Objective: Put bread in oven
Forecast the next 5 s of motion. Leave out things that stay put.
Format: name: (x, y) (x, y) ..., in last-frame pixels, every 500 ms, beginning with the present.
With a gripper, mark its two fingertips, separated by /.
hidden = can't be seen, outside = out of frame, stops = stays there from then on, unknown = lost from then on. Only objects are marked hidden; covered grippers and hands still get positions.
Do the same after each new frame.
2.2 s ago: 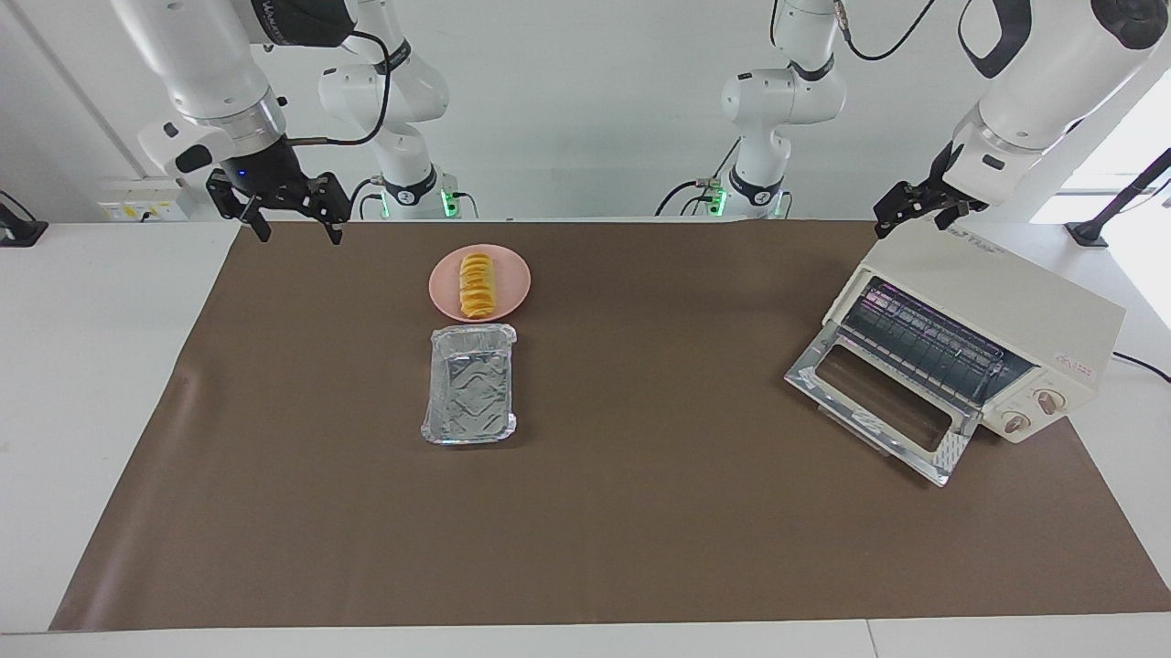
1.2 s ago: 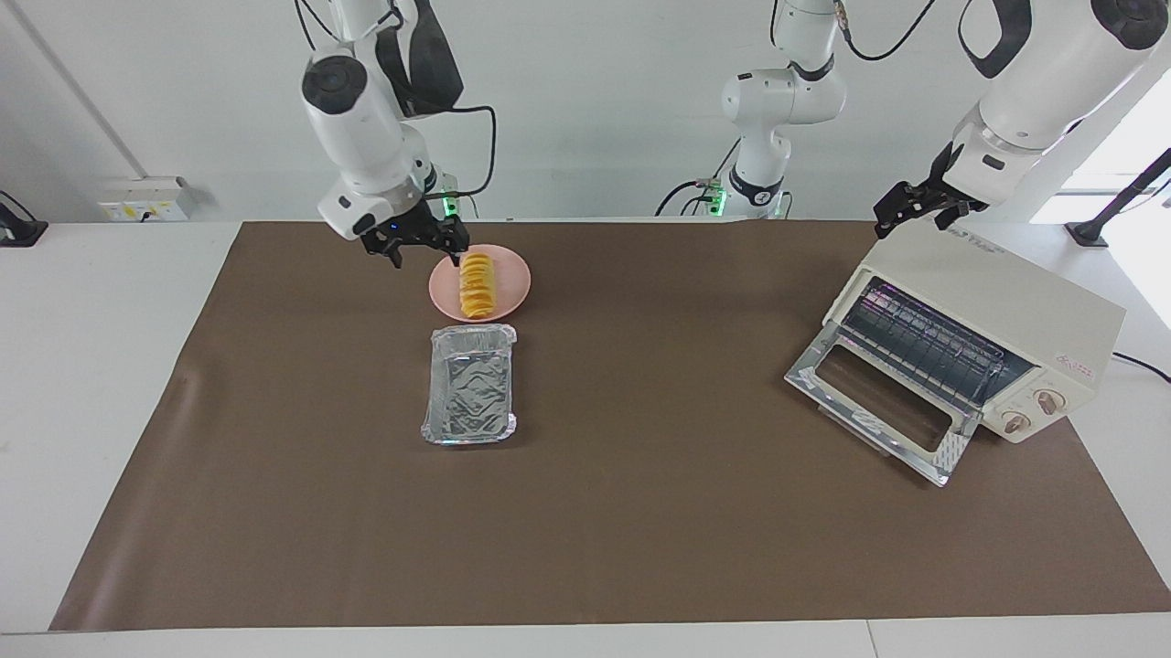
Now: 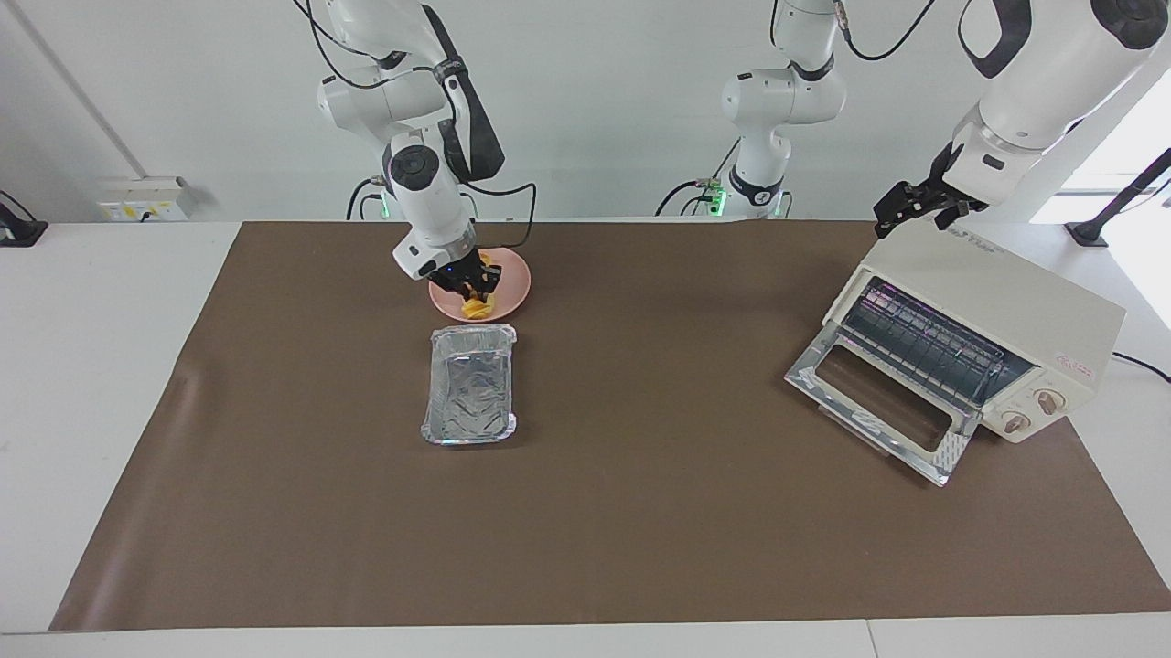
ridged yellow bread: (476, 285) (478, 283) (480, 264) (467, 337) (485, 398) (488, 402) (487, 402) (487, 402) (480, 407) (592, 408) (665, 415)
foil tray: (470, 384) (470, 384) (470, 384) (470, 384) (471, 384) (472, 386) (472, 386) (471, 386) (467, 389) (581, 389) (655, 398)
robot's right gripper: (468, 300)/(484, 300) (475, 297)/(479, 297) (473, 262)/(476, 262) (460, 347)/(463, 347) (478, 412)/(482, 412) (467, 418)/(494, 419) (406, 409)/(459, 407) (418, 399)/(449, 399) (433, 396)/(434, 396) (531, 398)/(531, 398) (621, 411)/(622, 411)

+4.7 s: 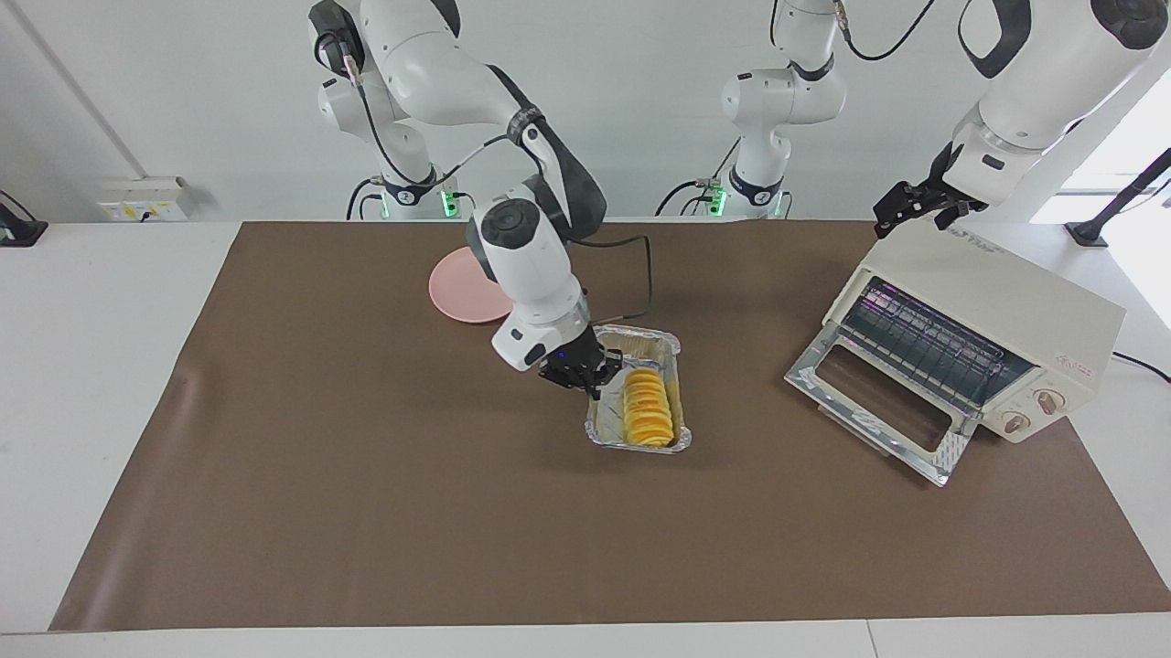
ridged yellow bread: (648, 408) (678, 421) (675, 431) (675, 431) (675, 431) (675, 431) (675, 431) (675, 428) (714, 417) (830, 396) (914, 374)
foil tray: (637, 389) (669, 405) (666, 415) (666, 415) (666, 415) (666, 415) (666, 415) (668, 415) (702, 403) (815, 382) (901, 367)
robot's left gripper: (884, 233)/(941, 224) (884, 233)/(941, 224) (884, 233)/(941, 224) (818, 241)/(879, 236) (668, 342)/(727, 339) (611, 403)/(664, 397) (603, 412)/(646, 406) (625, 411)/(628, 411) (651, 400)/(651, 400) (791, 383)/(792, 383) (890, 384)/(891, 383)
robot's right gripper: (594, 397)/(595, 397) (630, 413)/(631, 413) (610, 415)/(642, 412) (471, 349)/(535, 340) (348, 265)/(412, 264) (299, 251)/(364, 250) (290, 251)/(354, 251) stops

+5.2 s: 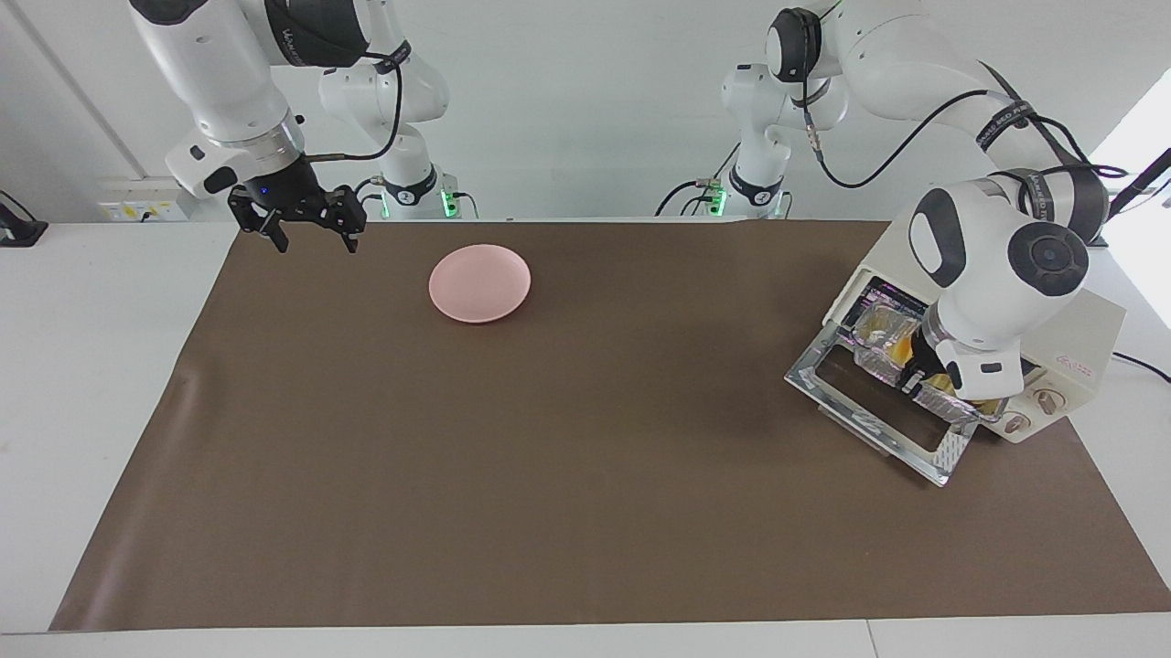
ridged yellow bread: (933, 366) (946, 351) (948, 343) stops
foil tray: (922, 362) (935, 351) stops
robot's left gripper: (907, 381)/(907, 381) (922, 369)/(922, 368) (917, 356)/(918, 355) (915, 356)/(917, 354) (908, 370)/(932, 343) (919, 384)/(961, 347) (972, 274)/(1030, 248) (917, 232)/(977, 224) (899, 234)/(960, 230) stops

